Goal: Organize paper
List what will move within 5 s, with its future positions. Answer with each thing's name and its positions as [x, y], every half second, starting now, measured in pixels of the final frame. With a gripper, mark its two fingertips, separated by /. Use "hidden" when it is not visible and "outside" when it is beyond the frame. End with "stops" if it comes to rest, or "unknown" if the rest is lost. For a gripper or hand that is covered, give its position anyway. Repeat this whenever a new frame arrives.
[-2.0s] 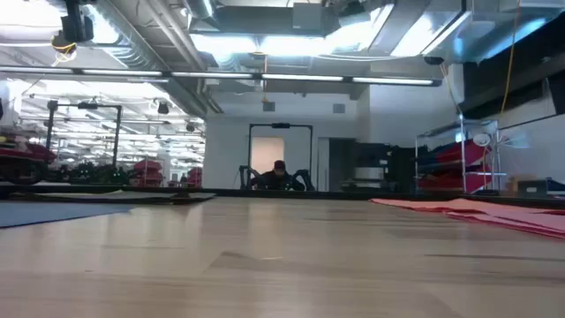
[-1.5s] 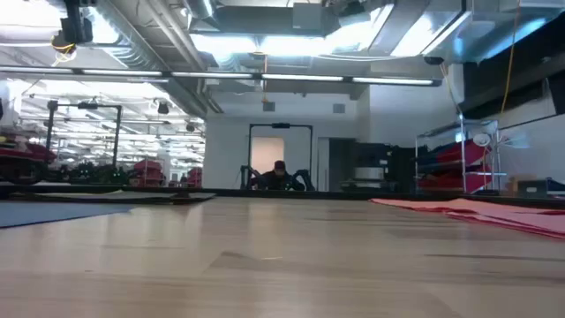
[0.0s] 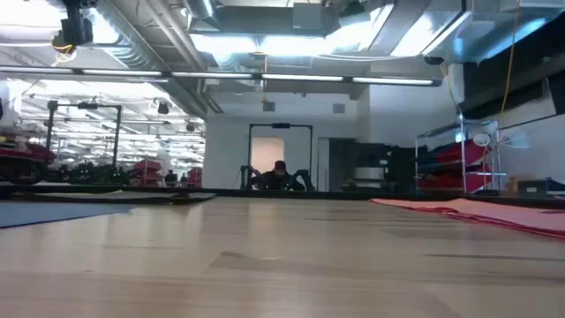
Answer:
black paper sheet: [113, 196] [113, 196] [113, 196] [113, 196] [113, 196] [113, 196] [113, 196] [113, 196] [113, 196] [121, 197] [135, 198]
right gripper: outside [427, 147]/[434, 147] [456, 179]/[464, 179] [457, 192]/[467, 193] [457, 205]/[471, 207] [456, 205]/[464, 207] [340, 120]/[345, 124] [253, 126]/[257, 130] [198, 169]/[204, 171] [188, 189]/[195, 190] [193, 192]/[200, 194]

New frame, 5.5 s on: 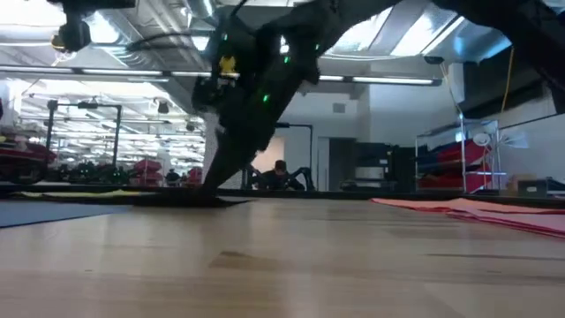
black paper sheet: [148, 200] [230, 193] [295, 197] [292, 235] [289, 242] [297, 249] [298, 250] [298, 250] [298, 250] [298, 254] [309, 261]
right gripper: [199, 195]/[205, 197] [317, 145]/[324, 145] [440, 116]/[447, 115] [552, 166]/[558, 163] [563, 187]/[563, 184] [563, 215]/[563, 211] [340, 152]/[345, 153] [262, 169]/[268, 171] [245, 201]/[251, 201] [240, 210]/[245, 210] [231, 211]/[235, 212]

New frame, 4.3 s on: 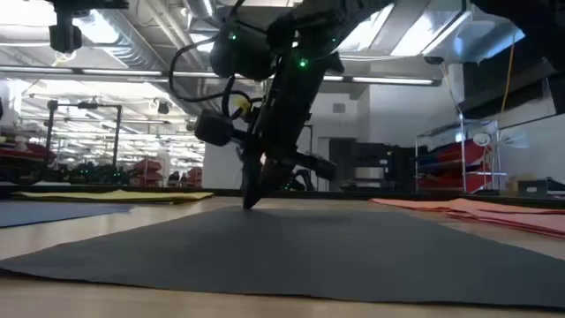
black paper sheet: [298, 250] [298, 261] [321, 262] [328, 262] [331, 262] [331, 262] [322, 262] [307, 262] [299, 262] stops
left gripper: [128, 7]/[123, 8] [128, 8]/[123, 9] [128, 8]/[123, 9] [129, 9]/[123, 10] [128, 13]/[123, 14] [126, 18]/[121, 19] stops
right gripper: [245, 208]/[249, 209] [234, 211]/[238, 212] [236, 206]/[241, 207] [280, 183]/[286, 184] [326, 193]/[334, 193] [340, 216]/[348, 217] [328, 225]/[336, 227] [314, 228]/[323, 229] [293, 215]/[302, 218] [236, 158]/[243, 162] [199, 144]/[204, 148]

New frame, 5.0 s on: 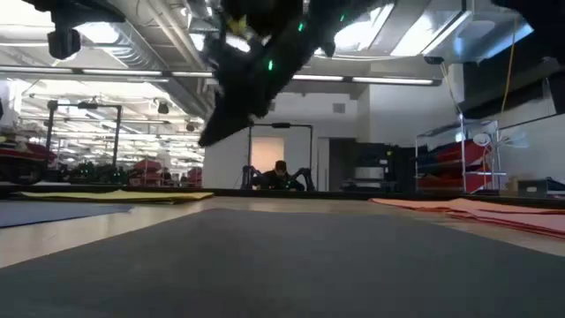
yellow paper sheet: [118, 195] [118, 195] [118, 195] [129, 193] [140, 190] [176, 187] [248, 184] [280, 186] [289, 181] [298, 179] [309, 185]
left gripper: [125, 20]/[120, 21] [123, 28]/[117, 30] [122, 32]/[117, 34] [122, 34]/[117, 35] stops
right gripper: [199, 144]/[204, 148] [187, 186]/[195, 187] [178, 190]/[187, 192] [181, 184]/[188, 186] [183, 178]/[189, 179] [207, 167]/[212, 168] [263, 149]/[267, 150] [296, 150]/[301, 150] [303, 132]/[308, 132] [311, 125]/[316, 125] [328, 141]/[334, 141]

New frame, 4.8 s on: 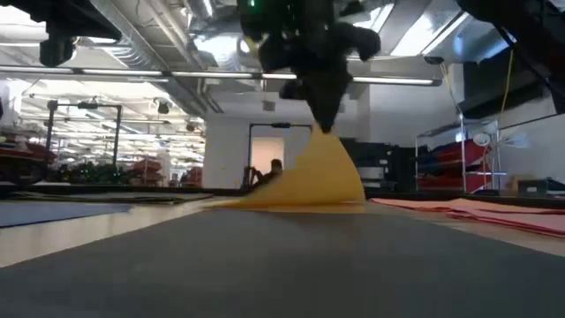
yellow paper sheet: [309, 182] [308, 190] [307, 199] stops
left gripper: [122, 37]/[117, 38] [122, 38]/[117, 39] [122, 39]/[117, 40] [122, 40]/[116, 42] [121, 41]/[116, 43] [121, 42]/[116, 44] [119, 47]/[114, 49] [116, 52]/[111, 54] [114, 57]/[109, 58] stops
right gripper: [323, 133]/[328, 133] [336, 154]/[342, 154] [350, 175]/[355, 175] [355, 169]/[360, 169] [358, 155]/[364, 155] [361, 142]/[367, 142] [387, 188]/[395, 189] [362, 190]/[369, 190] [343, 191]/[349, 191] [346, 195]/[352, 195] [350, 202]/[355, 202]

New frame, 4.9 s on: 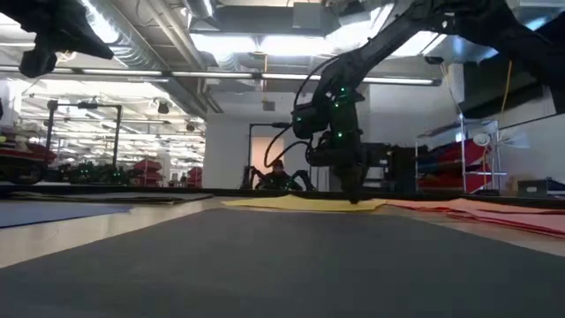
yellow paper sheet: [305, 203] [310, 204] [315, 204] [316, 204] [316, 204] [316, 204] [316, 204] [316, 204] [316, 204] [318, 204] [323, 204]
black paper sheet: [113, 196] [113, 196] [113, 196] [113, 196] [113, 196] [113, 196] [113, 196] [113, 196] [113, 196] [122, 195] [145, 194]
left gripper: [114, 57]/[109, 58] [111, 60]/[106, 62] [109, 63]/[104, 65] [109, 61]/[103, 63] [109, 57]/[103, 59] [107, 59]/[102, 60] [105, 60]/[100, 62] [103, 62]/[98, 63] [102, 63]/[97, 64] [104, 61]/[99, 62] [109, 55]/[103, 57]
right gripper: [351, 202]/[357, 202] [345, 201]/[350, 201] [338, 199]/[343, 199] [279, 156]/[285, 158] [208, 103]/[214, 107] [185, 146]/[192, 149] [162, 189]/[170, 191] [163, 199]/[171, 199] [165, 202]/[172, 202] [178, 193]/[183, 193] [200, 170]/[206, 170]

